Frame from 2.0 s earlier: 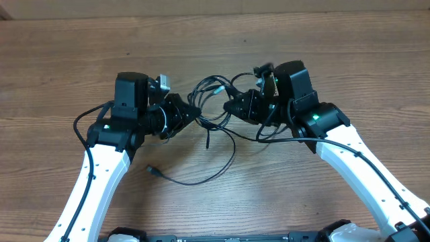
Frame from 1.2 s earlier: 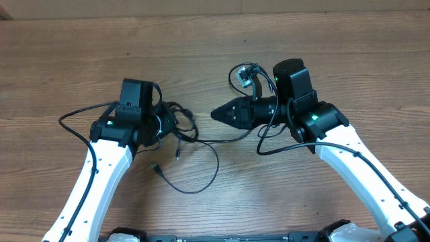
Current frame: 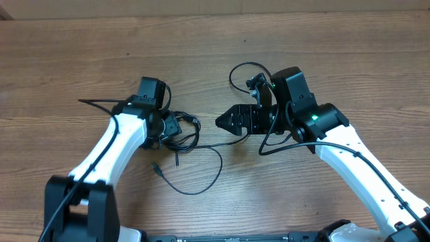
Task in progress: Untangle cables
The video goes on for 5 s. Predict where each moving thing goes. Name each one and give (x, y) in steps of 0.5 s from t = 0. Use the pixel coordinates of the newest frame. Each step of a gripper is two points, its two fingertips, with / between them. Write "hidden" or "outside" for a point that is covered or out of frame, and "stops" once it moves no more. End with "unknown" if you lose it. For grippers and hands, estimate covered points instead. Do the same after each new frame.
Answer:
tangled black cables: (191, 140) (191, 138) (191, 131) (191, 120) (191, 110) (202, 106) (210, 104) (214, 101) (218, 102) (241, 113) (249, 121)
robot's left gripper: (155, 138)/(174, 129) (161, 139)/(173, 132) (167, 135)/(167, 134) (165, 108)/(165, 108) (162, 97)/(162, 96) (186, 95)/(186, 95) (194, 98)/(195, 98) (200, 93)/(200, 93) (201, 78)/(201, 77) (180, 80)/(180, 79) (134, 91)/(135, 90)
robot's right gripper: (218, 123)/(239, 122) (218, 123)/(240, 122) (219, 123)/(240, 122) (220, 128)/(243, 131) (219, 120)/(242, 132) (202, 116)/(222, 125) (212, 111)/(226, 117) (214, 109)/(226, 116) (238, 126)/(239, 126) (257, 128)/(257, 128) (282, 126)/(283, 126)

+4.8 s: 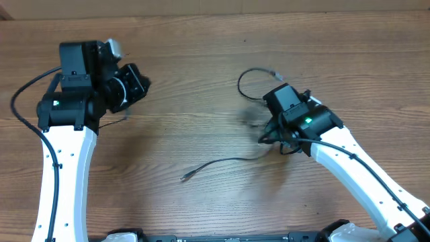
tangled black cables: (269, 121) (227, 120) (211, 122) (211, 125) (209, 128) (207, 131) (206, 135) (206, 134) (210, 133) stops
robot's left gripper: (147, 83)/(147, 83) (134, 94)/(137, 92) (162, 99)/(175, 96) (175, 110)/(188, 109) (179, 106)/(190, 107) (178, 117)/(193, 119) (175, 117)/(190, 120) (173, 118)/(191, 123) (176, 120)/(194, 126) (182, 119)/(199, 127) (180, 115)/(201, 125)
robot's right gripper: (283, 131)/(283, 131) (239, 116)/(239, 116) (213, 128)/(213, 128) (212, 129)/(212, 129) (211, 131)/(211, 131) (208, 136)/(208, 136) (207, 140)/(207, 140) (209, 138)/(209, 138) stops

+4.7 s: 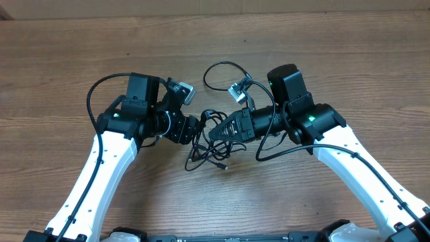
tangled black cables: (213, 135) (213, 135) (214, 134) (211, 131) (208, 128) (209, 132) (210, 134) (210, 134) (211, 135) (212, 137) (214, 139)
robot's left gripper: (183, 118)/(201, 127) (180, 115)/(201, 125) (181, 119)/(202, 128) (179, 115)/(179, 115) (167, 120)/(168, 120) (171, 123)/(171, 123) (174, 123)/(174, 123) (173, 123)/(173, 123) (173, 124)/(173, 124) (172, 127)/(173, 127) (181, 129)/(181, 129)
robot's right gripper: (212, 136)/(212, 136) (212, 137)/(212, 137) (211, 138)/(211, 138) (211, 136)/(211, 136) (235, 129)/(242, 132) (223, 117)/(238, 125) (210, 133)/(218, 137) (200, 130)/(212, 142) (208, 126)/(215, 138) (212, 130)/(213, 132) (219, 132)/(220, 134)

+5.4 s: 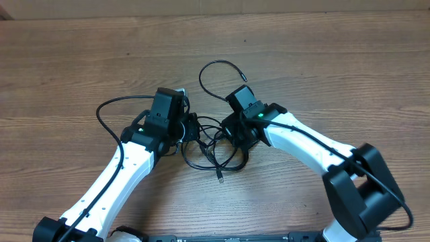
tangled black cables: (216, 139) (199, 127) (198, 128) (198, 131) (198, 134) (197, 136) (195, 135) stops
robot's left gripper: (193, 124)/(193, 124) (167, 112)/(167, 112) (170, 119)/(170, 119) (171, 122)/(172, 122) (171, 127)/(171, 127) (171, 127)/(171, 127) (171, 124)/(172, 124) (149, 108)/(149, 108) (159, 113)/(160, 113) (148, 122)/(148, 122) (153, 133)/(154, 133)
robot's right gripper: (227, 135)/(229, 137) (242, 138)/(245, 142) (233, 129)/(242, 137) (209, 122)/(218, 129) (208, 130)/(211, 132) (209, 133)/(210, 133) (207, 134)/(207, 135) (214, 142)/(214, 142) (212, 140)/(217, 143) (213, 132)/(221, 137) (196, 128)/(205, 133)

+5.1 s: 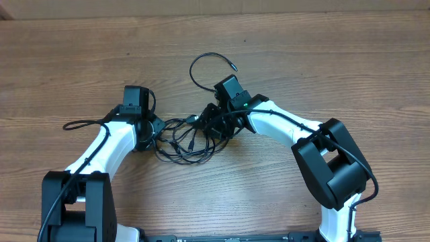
tangled black cables: (192, 135) (193, 138) (193, 138) (193, 139) (193, 141) (194, 138) (195, 138) (195, 138) (196, 140) (201, 141) (206, 142)
robot's left gripper: (154, 135)/(154, 135) (154, 142)/(154, 142) (151, 147)/(151, 147) (154, 149)/(154, 149) (156, 150)/(157, 149) (157, 151)/(157, 150) (157, 150)/(158, 150) (158, 150)/(158, 150) (158, 151)/(158, 151) (166, 120)/(166, 120) (152, 82)/(152, 82)
robot's right gripper: (195, 126)/(203, 131) (191, 128)/(199, 132) (194, 126)/(205, 128) (192, 118)/(201, 117) (186, 131)/(195, 128) (194, 123)/(202, 122) (197, 118)/(207, 120) (181, 118)/(188, 122) (187, 123)/(187, 123) (215, 144)/(215, 144) (226, 141)/(226, 141)

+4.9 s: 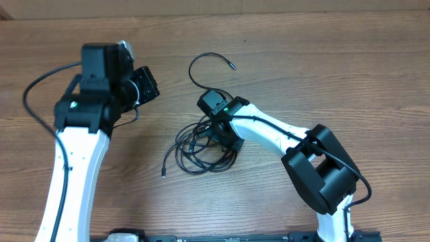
tangled black cables: (206, 142) (209, 143) (210, 131) (208, 133) (210, 134) (210, 134) (210, 132) (200, 115) (191, 98) (203, 90) (216, 82)
robot's left gripper: (153, 82)/(154, 82) (151, 94)/(154, 92) (156, 105)/(186, 94) (168, 123)/(192, 114) (173, 132)/(193, 117) (186, 132)/(194, 117) (192, 125)/(192, 124) (183, 118)/(183, 118) (178, 78)/(178, 78) (188, 76)/(188, 76) (142, 56)/(143, 56)
robot's right gripper: (226, 141)/(226, 141) (217, 127)/(217, 127) (205, 107)/(205, 107) (201, 105)/(201, 105) (201, 102)/(201, 102) (201, 102)/(201, 102) (201, 102)/(201, 102) (202, 123)/(228, 117) (207, 115)/(243, 115) (188, 87)/(220, 97) (227, 94)/(254, 113)

